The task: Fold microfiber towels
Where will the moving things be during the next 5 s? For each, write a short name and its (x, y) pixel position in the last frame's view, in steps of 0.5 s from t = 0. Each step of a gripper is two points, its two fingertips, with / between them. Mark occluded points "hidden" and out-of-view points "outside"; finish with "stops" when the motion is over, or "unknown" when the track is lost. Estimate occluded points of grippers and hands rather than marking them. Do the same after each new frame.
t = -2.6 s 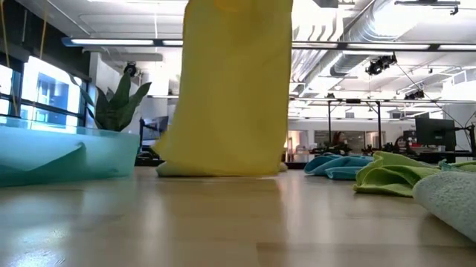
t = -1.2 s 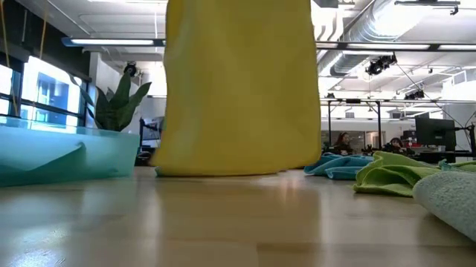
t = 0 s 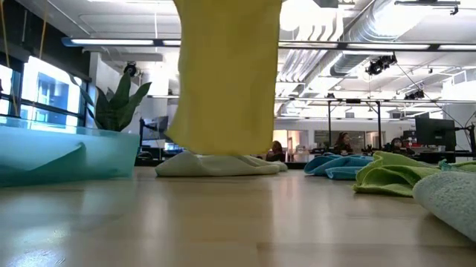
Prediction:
yellow microfiber towel: (226, 63) (217, 89) (205, 89) (223, 93) (193, 122) (195, 141) (197, 159) (194, 164) (187, 170) (182, 172) (181, 172)
robot's left gripper: outside (138, 18)/(138, 18) (88, 16)/(88, 16) outside (60, 74)/(60, 74) (115, 116)/(115, 116) (139, 127)/(139, 127) (146, 129)/(146, 129) (127, 155)/(127, 155) (133, 155)/(132, 159) (144, 121)/(141, 130)
robot's right gripper: outside (306, 53)/(306, 53) (361, 29)/(361, 29) (432, 3)/(432, 3) (352, 46)/(352, 46) (309, 95)/(309, 95) (295, 134)/(295, 134) (286, 142)/(286, 142) (286, 141)/(286, 142) (273, 136)/(275, 138) (269, 155)/(272, 156)

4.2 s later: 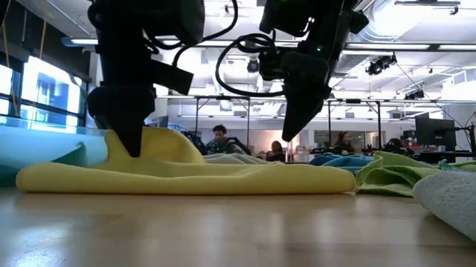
robot's left gripper: (136, 156)/(136, 156) (139, 145)/(138, 153) (138, 119)/(135, 128) (144, 66)/(148, 61) (139, 26)/(146, 13) (139, 25)/(145, 11) stops
robot's right gripper: (284, 141)/(285, 141) (269, 148)/(272, 149) (268, 154)/(271, 156) (269, 157)/(272, 161) (267, 167)/(268, 167) (272, 167)/(275, 169) (268, 160)/(277, 167) (263, 164)/(271, 170) stops

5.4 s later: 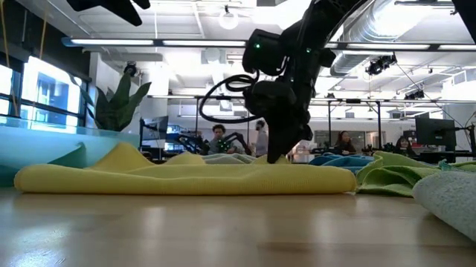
robot's left gripper: (140, 24)/(147, 9) (140, 24)/(147, 9) (141, 23)/(148, 8) (125, 28)/(137, 8) (101, 63)/(91, 47) (127, 40)/(111, 5) (151, 41)/(148, 6) (158, 26)/outside (160, 24)/outside (161, 25)/outside (158, 29)/outside
robot's right gripper: (270, 164)/(272, 165) (282, 168)/(282, 168) (282, 158)/(284, 159) (294, 128)/(300, 135) (301, 88)/(299, 94) (343, 138)/(324, 133) (344, 170)/(324, 161) (334, 194)/(317, 184) (335, 180)/(320, 175) (350, 189)/(329, 180) (336, 198)/(319, 186)

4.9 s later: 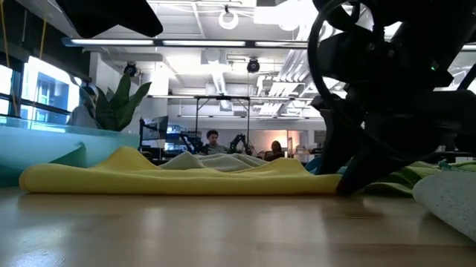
yellow microfiber towel: (190, 178) (191, 178) (225, 166) (231, 155) (216, 146) (206, 143) (210, 144) (225, 144) (214, 127) (190, 120) (167, 122)
robot's left gripper: (158, 28)/outside (157, 30)/outside (160, 40)/(163, 11) (89, 70)/(90, 46) (64, 56)/(67, 32) (83, 53)/(88, 32) (139, 119)/(146, 114) (276, 97)/(276, 97) (259, 87)/(259, 87) (90, 99)/(90, 99) (33, 117)/(33, 117)
robot's right gripper: (337, 199)/(319, 185) (334, 196)/(332, 195) (361, 156)/(361, 156) (289, 86)/(289, 86) (238, 100)/(238, 100) (197, 74)/(197, 74) (230, 87)/(230, 87) (290, 76)/(290, 76) (290, 51)/(290, 51) (229, 28)/(229, 28) (160, 33)/(160, 33)

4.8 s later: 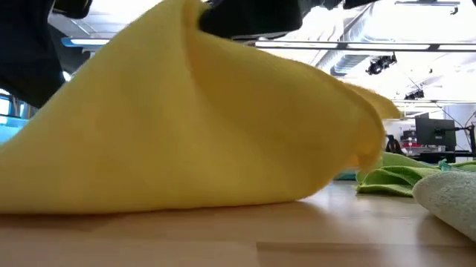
yellow microfiber towel: (178, 125) (149, 119) (145, 130) (114, 124) (65, 107) (69, 119) (48, 144) (48, 171) (48, 185) (48, 189) (48, 189)
robot's left gripper: (67, 113)/(67, 113) outside (53, 114)/(53, 114) outside outside outside outside outside outside outside outside
robot's right gripper: (200, 34)/(200, 34) (100, 52)/(100, 52) (116, 59)/(116, 59) (124, 56)/(124, 56) outside outside outside outside outside (134, 60)/(128, 88) (175, 135)/(170, 154)

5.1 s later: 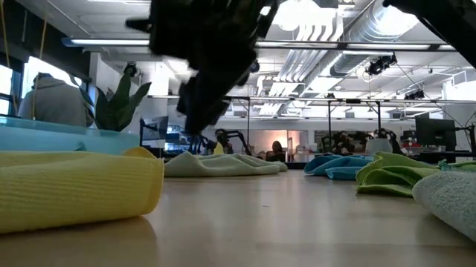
yellow microfiber towel: (48, 189) (48, 189) (135, 187) (222, 185) (271, 180) (271, 180) (271, 180) (271, 180) (269, 179) (259, 176) (242, 170)
robot's left gripper: outside outside outside (96, 213)/(96, 213) (199, 132)/(199, 132) (143, 132)/(143, 132) (182, 72)/(182, 72) (216, 76)/(216, 76) (226, 83)/(226, 83) (225, 83)/(225, 83) (213, 71)/(213, 71)
robot's right gripper: (201, 114)/(192, 135) (216, 93)/(212, 113) (177, 105)/(185, 124) (249, 88)/(249, 101) (337, 77)/(331, 82) (346, 102)/(345, 118) (360, 135)/(367, 160) (339, 171)/(348, 197) (368, 168)/(370, 193) (337, 168)/(337, 169) (309, 137)/(309, 137)

